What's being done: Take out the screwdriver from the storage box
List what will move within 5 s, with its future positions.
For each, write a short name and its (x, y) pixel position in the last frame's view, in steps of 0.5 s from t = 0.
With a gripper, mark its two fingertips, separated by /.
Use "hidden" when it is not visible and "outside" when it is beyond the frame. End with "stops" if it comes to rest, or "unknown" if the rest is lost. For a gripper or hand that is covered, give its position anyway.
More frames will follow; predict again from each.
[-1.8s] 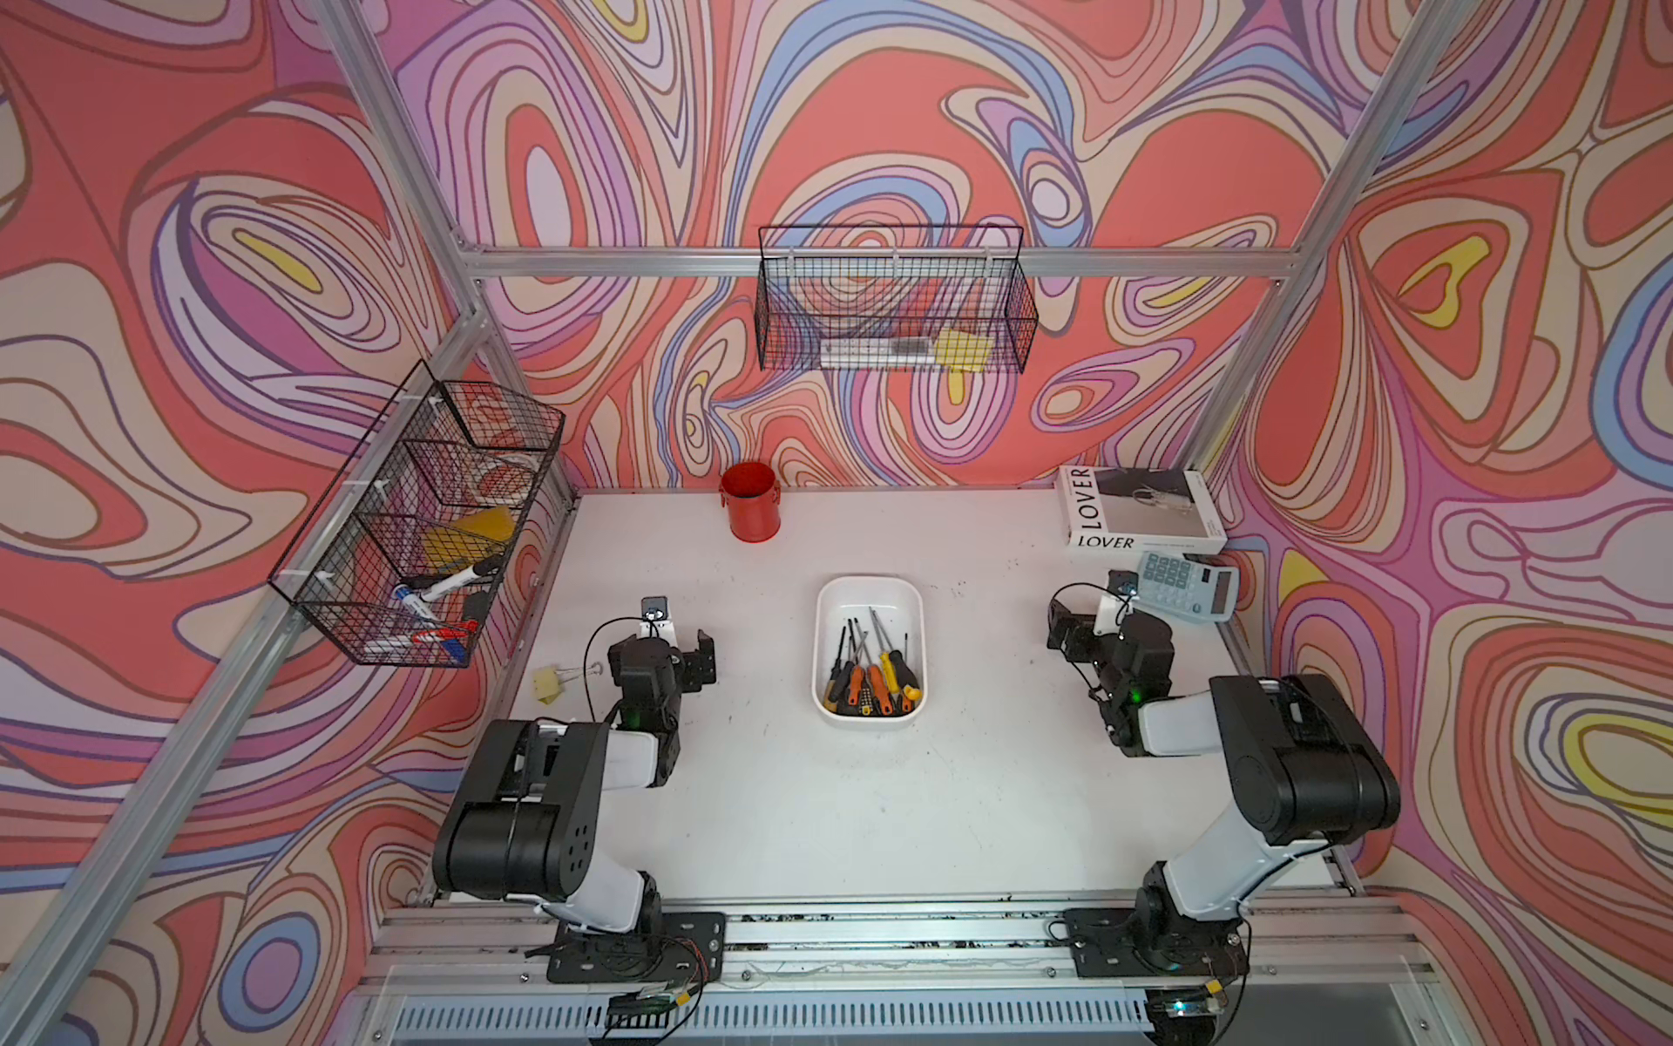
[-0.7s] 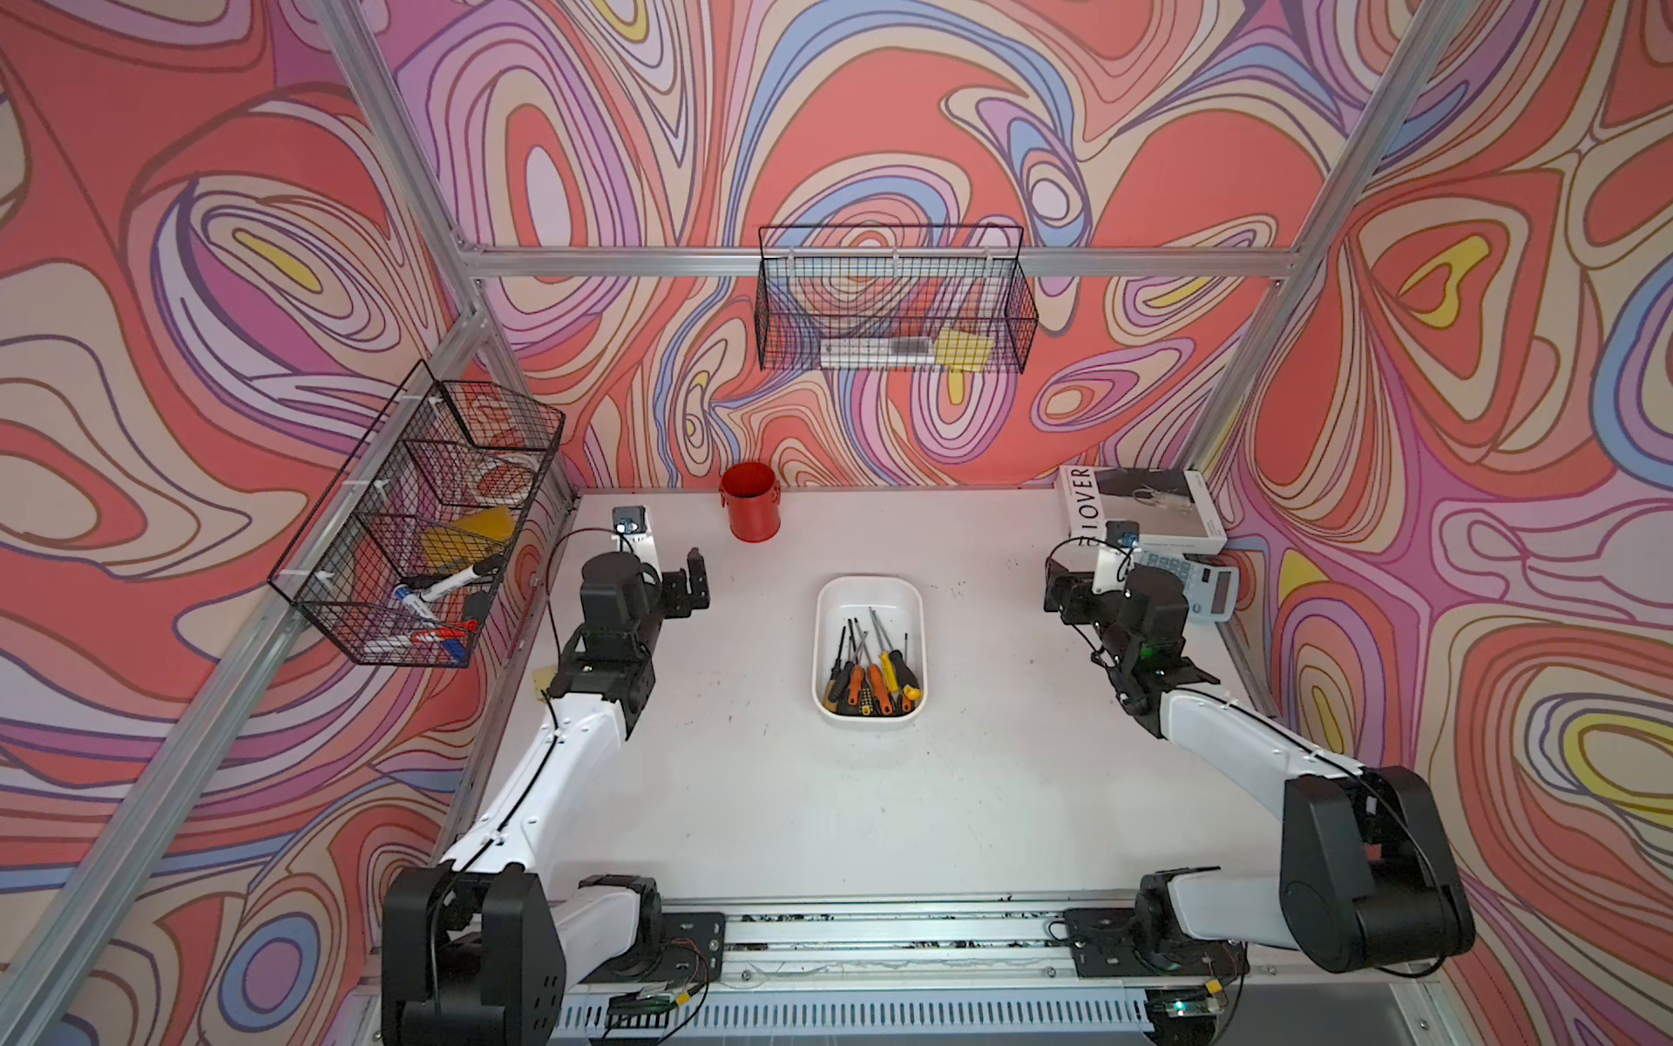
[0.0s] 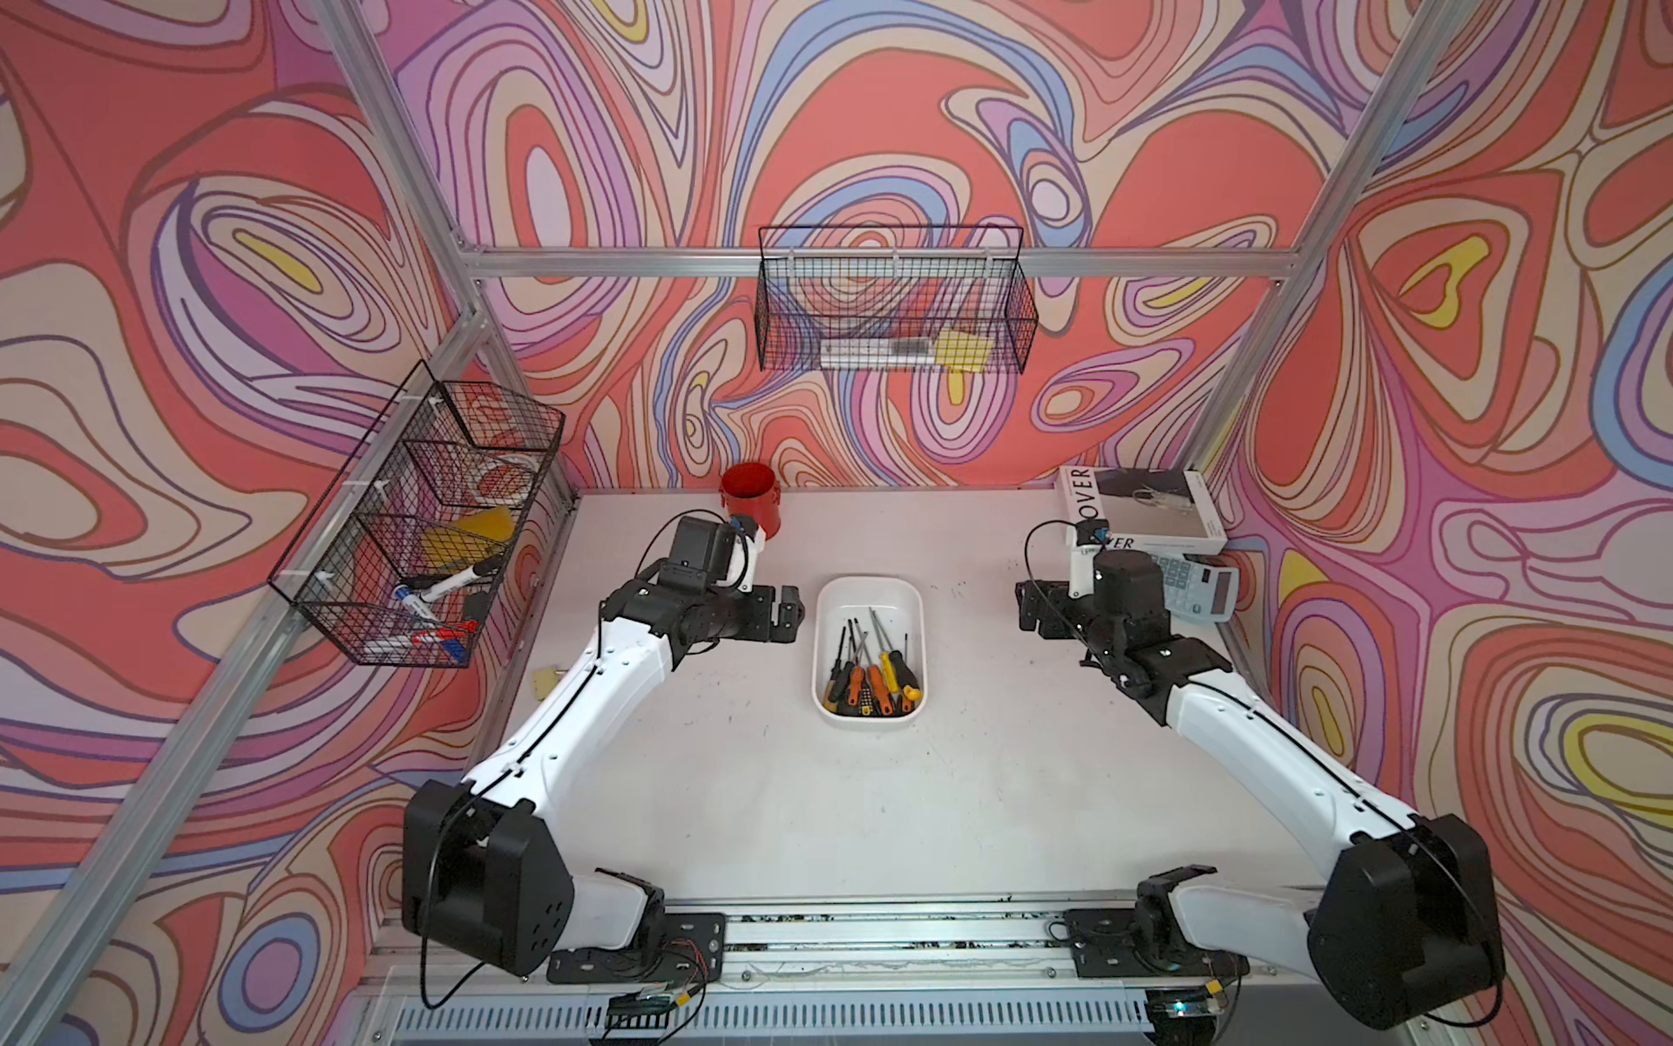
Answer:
robot's left gripper: (743, 606)/(803, 607) (782, 624)/(840, 626) (793, 619)/(841, 625) (811, 619)/(830, 622) (819, 622)/(823, 622) (816, 624)/(819, 624) (818, 625)/(822, 624) (794, 651)/(834, 642) (797, 647)/(826, 639) (815, 627)/(819, 626) (816, 624)/(819, 623)
robot's right gripper: (1016, 587)/(1074, 588) (1007, 601)/(1061, 603) (1004, 608)/(1057, 611) (1002, 611)/(1054, 615) (967, 618)/(1015, 618) (910, 639)/(945, 637) (907, 651)/(929, 650) stops

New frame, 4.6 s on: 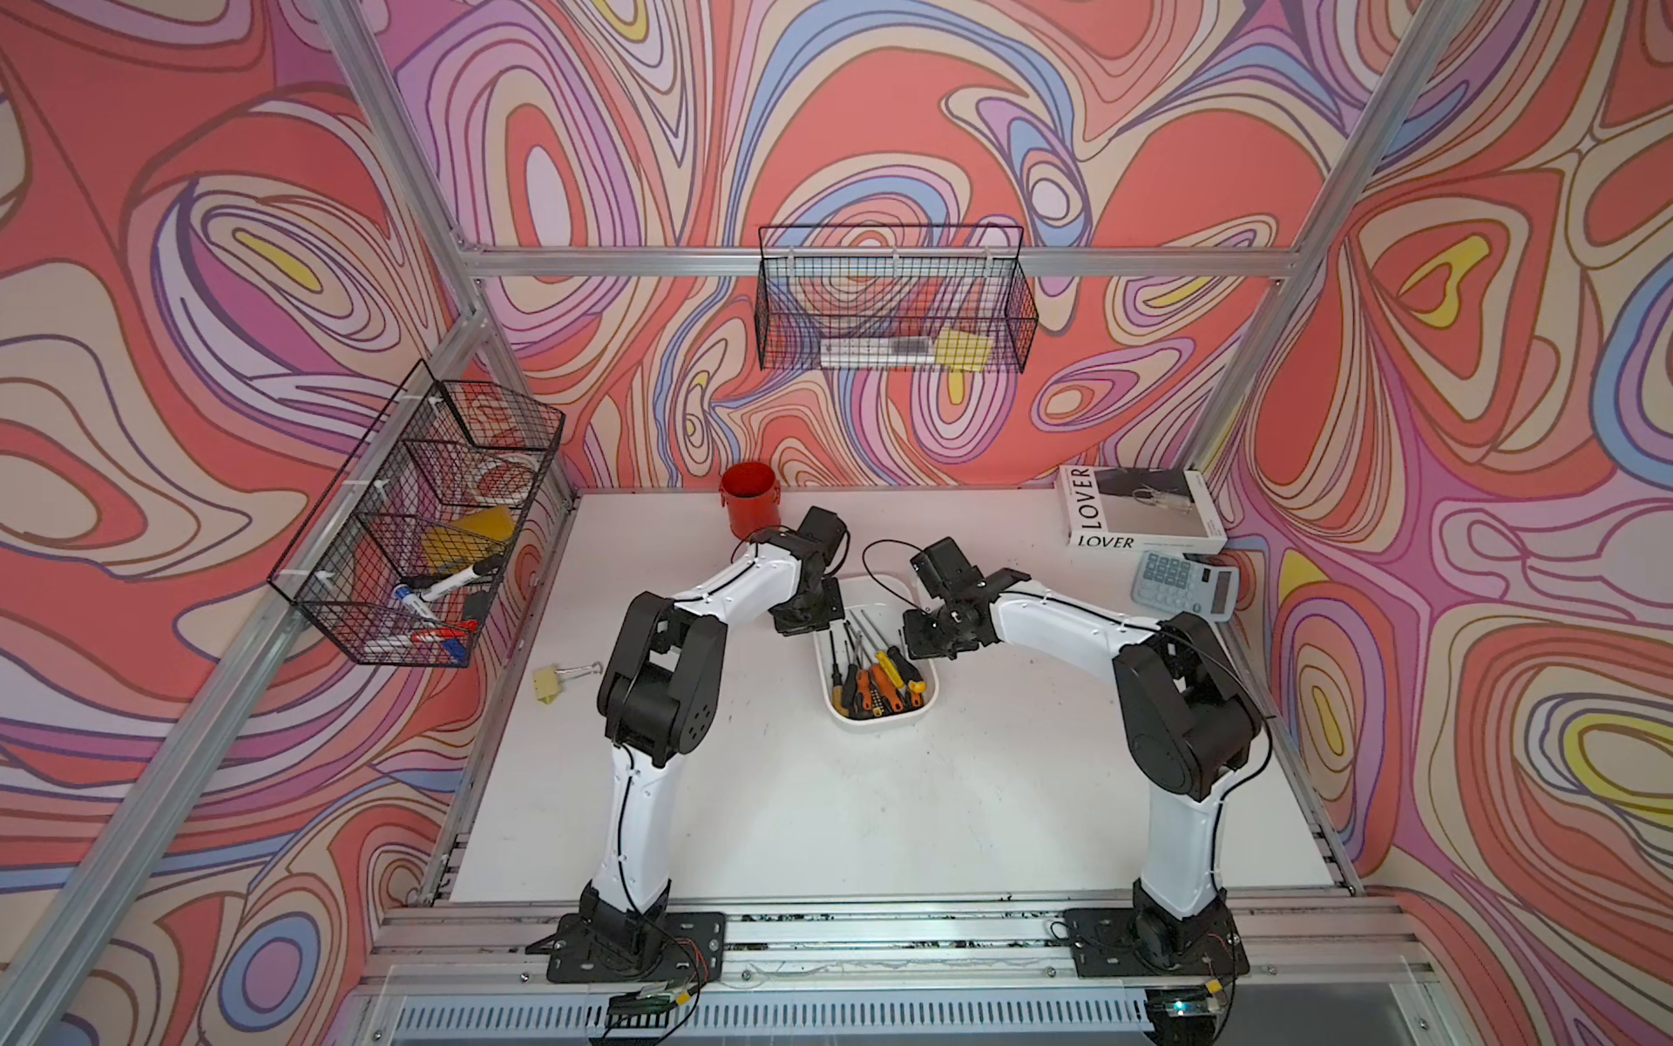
white storage box: (870, 654) (868, 654) (863, 640) (849, 629) (840, 621) stops
black screwdriver with yellow end: (899, 656) (897, 656) (887, 640) (873, 631) (866, 626) (864, 625) (861, 625) (860, 625) (860, 623) (864, 617) (905, 609)
large orange and black screwdriver: (878, 669) (876, 669) (866, 660) (852, 652) (843, 647) stops
orange and black screwdriver: (860, 672) (857, 672) (850, 663) (836, 657) (827, 652) stops
robot's left gripper: (816, 624)/(820, 623) (813, 623)/(816, 622) (808, 605)/(811, 605) (788, 590)/(791, 589) (781, 583)/(784, 583) (775, 583)/(778, 582) stops
robot's right gripper: (916, 645)/(919, 645) (900, 643)/(935, 639) (894, 612)/(950, 607) (901, 614)/(945, 601) (873, 651)/(906, 629) (860, 664)/(885, 646) (848, 653)/(869, 640) (847, 643)/(871, 630) (849, 644)/(864, 636) (854, 633)/(868, 626) (886, 601)/(902, 595)

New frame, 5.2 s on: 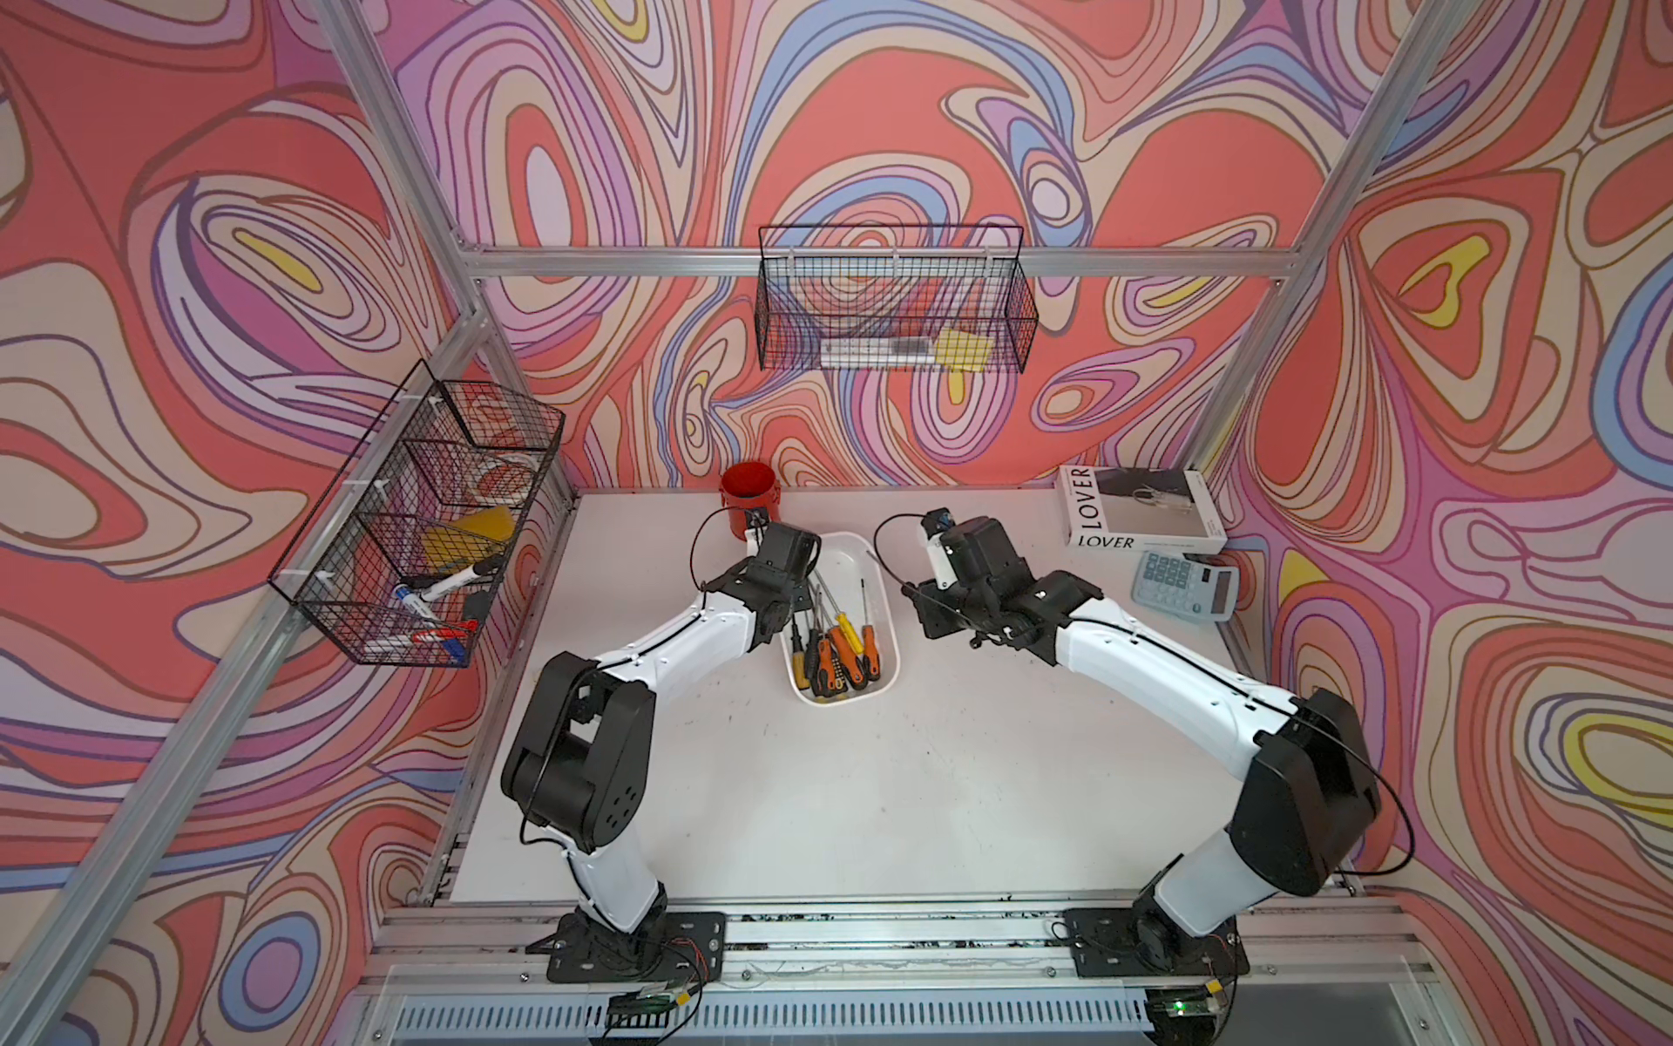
black screwdriver with yellow end: (925, 607) (983, 698) (1006, 688) (1009, 690) (1015, 692) (1018, 689) (1014, 669) stops
robot's right gripper: (917, 601)/(932, 596) (980, 644)/(981, 644) (981, 685)/(1033, 679) (1002, 680)/(1059, 678) (1005, 709)/(1050, 703) (1016, 712)/(1028, 710) (1007, 680)/(1019, 678) (988, 672)/(1034, 668) (969, 591)/(1019, 585) (859, 652)/(891, 630) (823, 669)/(846, 649)

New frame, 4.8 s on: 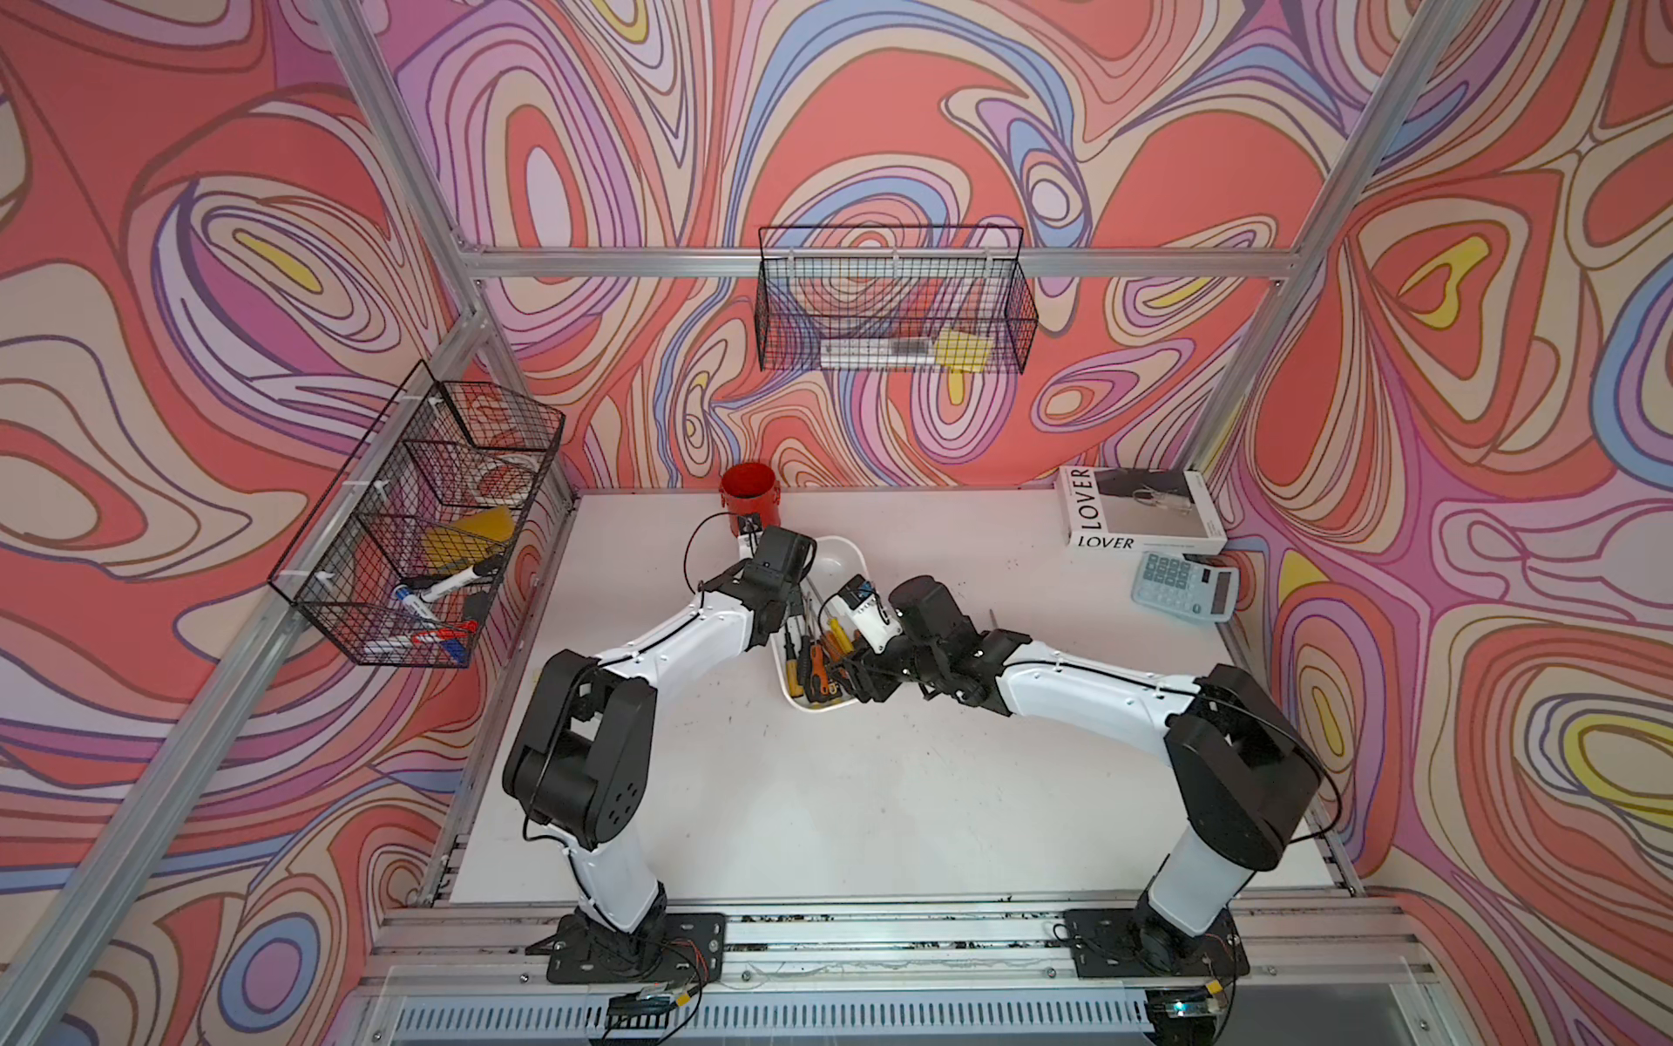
robot's right gripper: (828, 671)/(854, 647) (817, 672)/(840, 654) (811, 669)/(830, 659) (807, 668)/(819, 663) (811, 664)/(818, 662) (831, 636)/(831, 635) (816, 656)/(847, 645) (820, 653)/(843, 645) (823, 652)/(837, 647) (829, 656)/(841, 652) (838, 654)/(850, 651)

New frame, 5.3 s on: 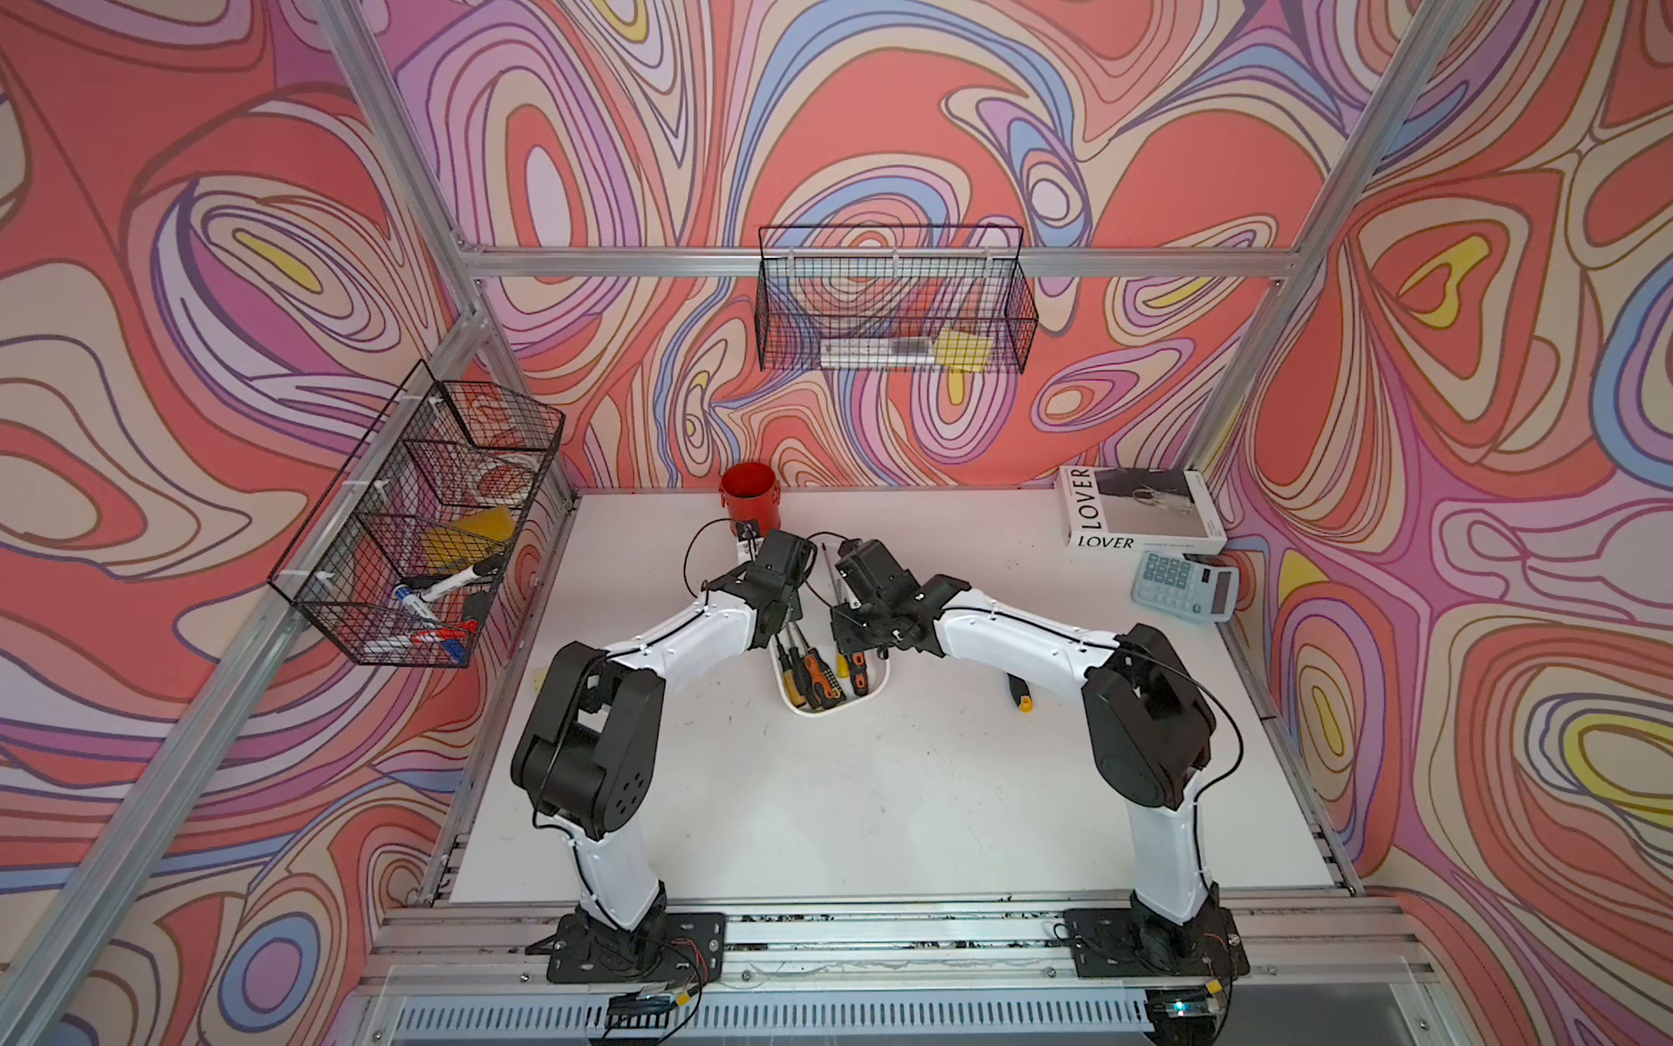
large orange and black screwdriver: (842, 630) (873, 623) (919, 641) (964, 659) stops
robot's right gripper: (838, 630)/(850, 627) (867, 582)/(880, 581) (970, 631)/(983, 631) (967, 671)/(979, 670) (956, 670)/(983, 669) (946, 664)/(989, 663) (930, 580)/(980, 579) (867, 620)/(904, 605) (824, 658)/(852, 645) (804, 673)/(830, 663) (800, 676)/(825, 667)

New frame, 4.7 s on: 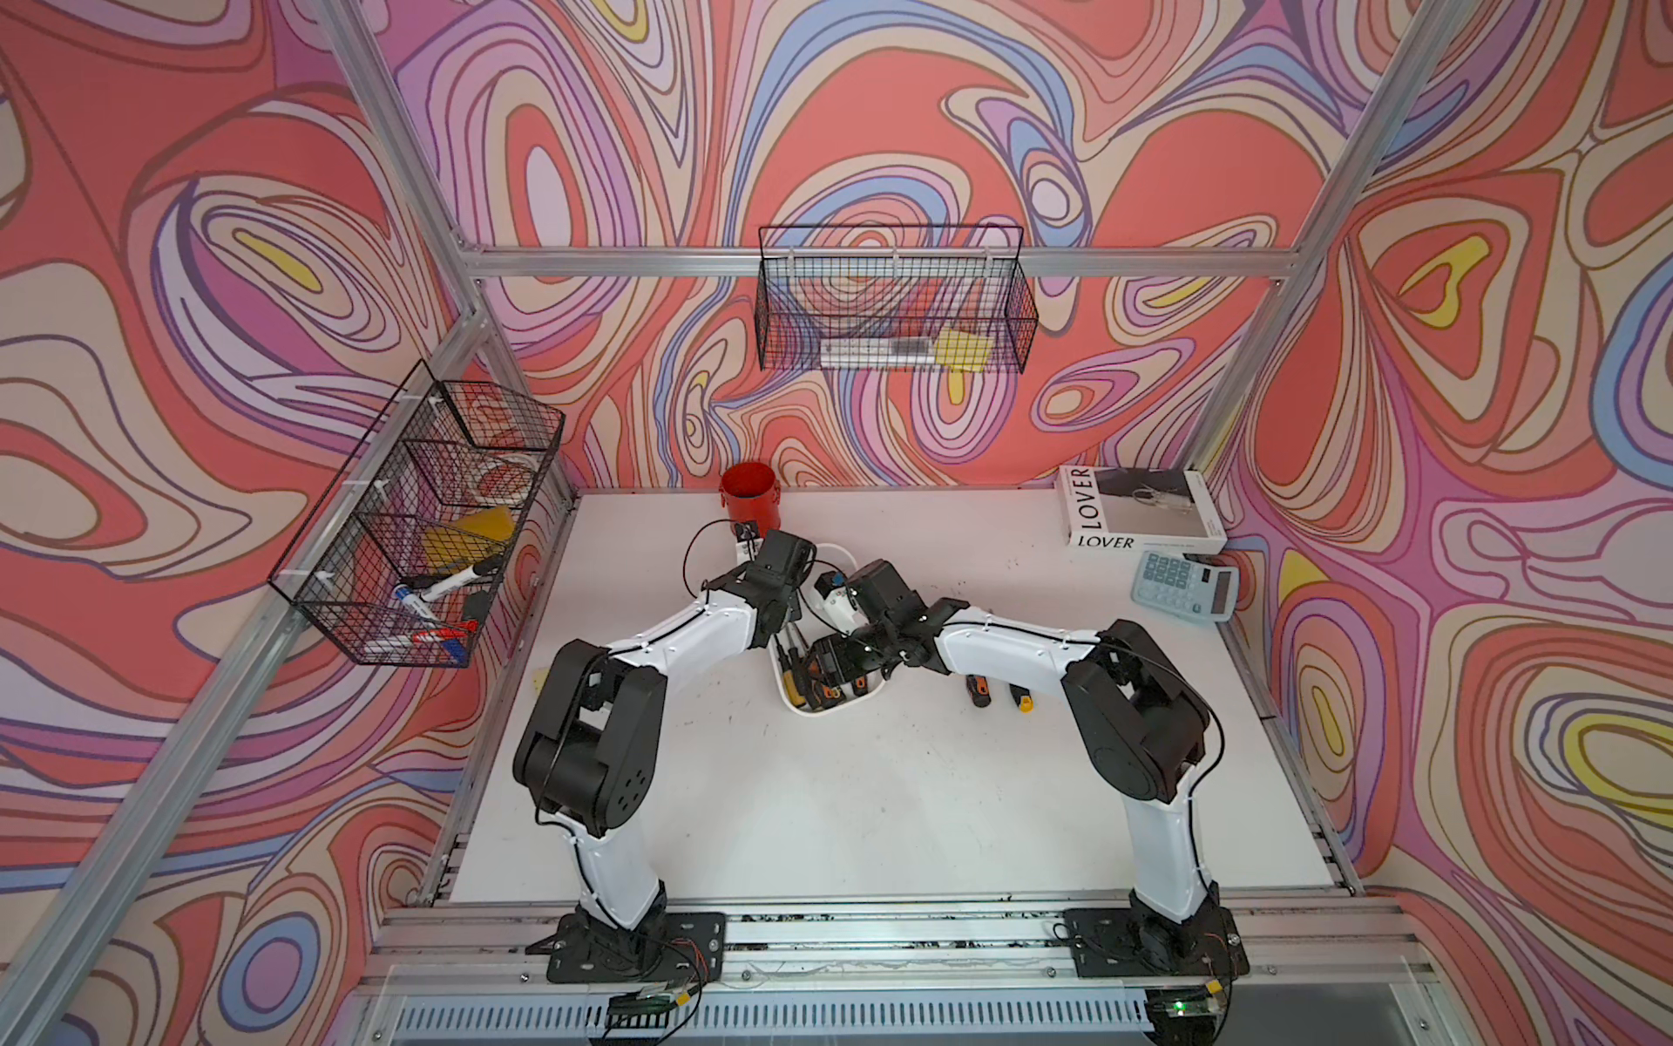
orange and black screwdriver: (813, 659) (813, 662) (816, 662) (816, 659) (819, 655) (834, 638) (865, 611) (906, 632) (931, 647) (936, 659) (941, 659)
robot's right gripper: (801, 672)/(826, 662) (804, 676)/(822, 669) (804, 686)/(823, 679) (807, 675)/(816, 672) (814, 673)/(823, 670) (823, 654)/(831, 652) (864, 616)/(873, 615) (917, 634)/(927, 634) (930, 658)/(940, 658) (933, 674)/(943, 673) (921, 674)/(955, 672)

